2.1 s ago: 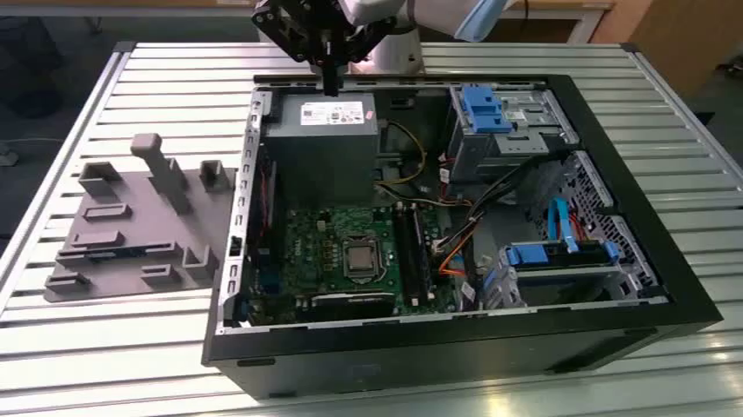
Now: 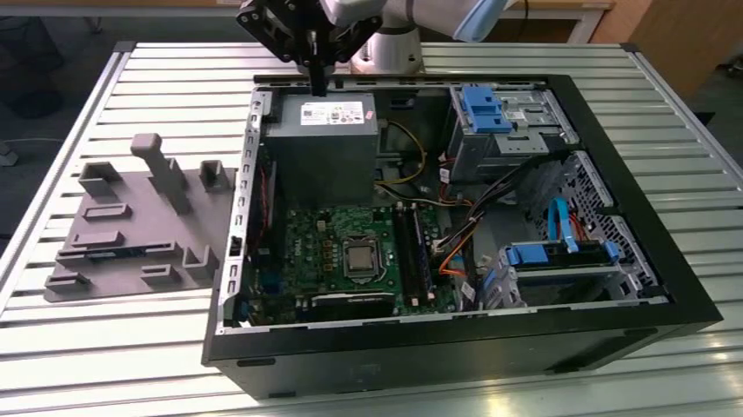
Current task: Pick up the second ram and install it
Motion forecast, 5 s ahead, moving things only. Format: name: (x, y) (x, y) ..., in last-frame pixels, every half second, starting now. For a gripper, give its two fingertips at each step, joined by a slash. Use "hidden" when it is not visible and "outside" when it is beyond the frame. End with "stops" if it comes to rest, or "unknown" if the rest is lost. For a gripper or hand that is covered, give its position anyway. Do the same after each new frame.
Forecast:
gripper: (318, 101)/(318, 101) (311, 102)/(311, 102) (304, 102)/(304, 102) (298, 102)/(298, 102) (292, 103)/(291, 103) (285, 103)/(284, 103) (280, 103)/(280, 103) (275, 104)/(274, 104) (269, 104)/(269, 104) (264, 104)/(263, 104) (259, 105)/(258, 105)

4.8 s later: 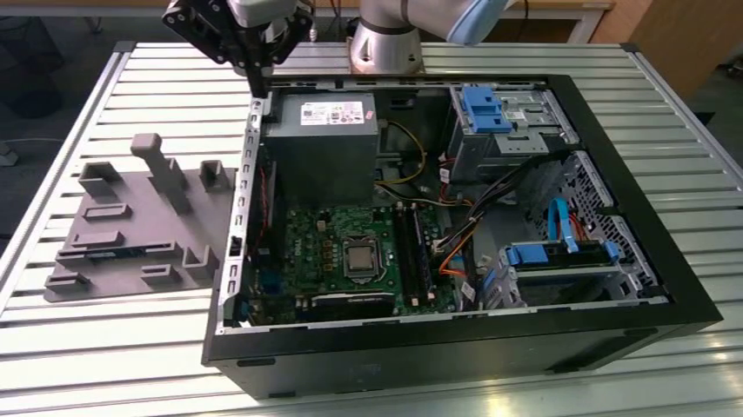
gripper: (261, 105)/(260, 105) (256, 105)/(255, 105) (251, 105)/(250, 105) (246, 106)/(245, 106) (241, 106)/(240, 106) (236, 107)/(236, 107) (232, 107)/(231, 107) (227, 107)/(226, 107) (222, 108)/(221, 108) (217, 108)/(216, 108) (212, 109)/(211, 109)

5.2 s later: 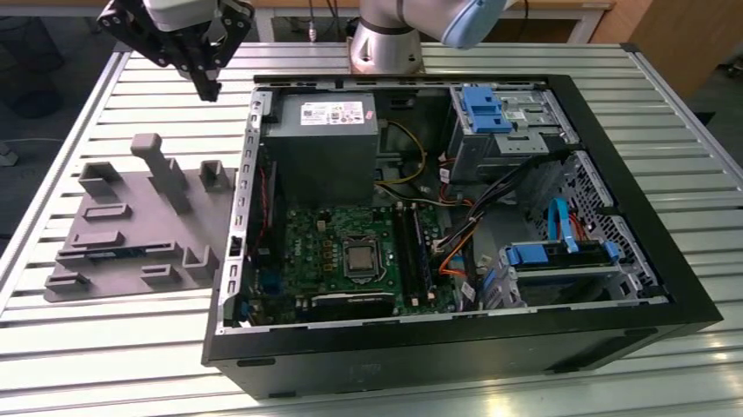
gripper: (210, 109)/(209, 109) (205, 109)/(205, 109) (200, 110)/(200, 110) (195, 110)/(195, 110) (190, 111)/(190, 111) (186, 111)/(185, 111) (184, 111)/(183, 111) (179, 112)/(178, 112) (167, 113)/(167, 113) (159, 116)/(158, 116) (151, 120)/(151, 120)

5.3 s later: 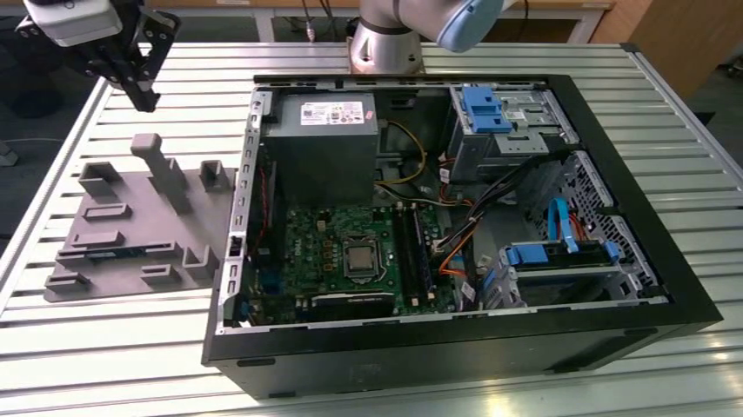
gripper: (149, 121)/(148, 121) (144, 126)/(143, 126) (130, 137)/(130, 137) (117, 146)/(116, 146) (110, 153)/(110, 153) (98, 161)/(98, 161) (89, 171)/(89, 171) (84, 181)/(84, 181) (81, 186)/(81, 186) (79, 187)/(79, 187) (73, 196)/(72, 196)

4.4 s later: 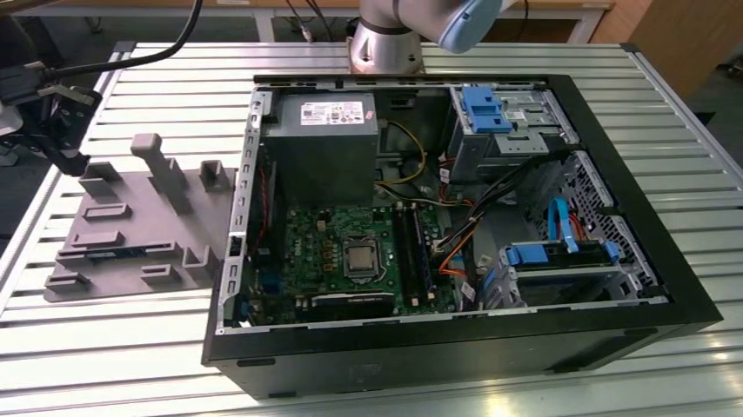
gripper: (80, 186)/(80, 186) (74, 194)/(73, 194) (72, 198)/(71, 198) stops

